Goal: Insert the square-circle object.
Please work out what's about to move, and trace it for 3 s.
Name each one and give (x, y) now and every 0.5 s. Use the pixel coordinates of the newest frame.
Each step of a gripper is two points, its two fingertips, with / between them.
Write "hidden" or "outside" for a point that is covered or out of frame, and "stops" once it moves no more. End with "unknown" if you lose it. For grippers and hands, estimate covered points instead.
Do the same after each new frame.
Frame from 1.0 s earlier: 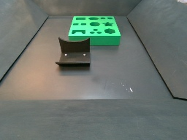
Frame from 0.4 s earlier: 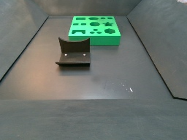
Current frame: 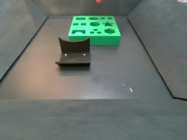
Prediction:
red square-circle peg: (99, 0) (102, 1) (103, 3) (105, 6) (106, 8) (107, 9) (108, 11)
robot gripper: outside outside outside (105, 3)/(105, 1) (105, 5)/(105, 3) (106, 8)/(106, 6) (107, 11)/(107, 9)

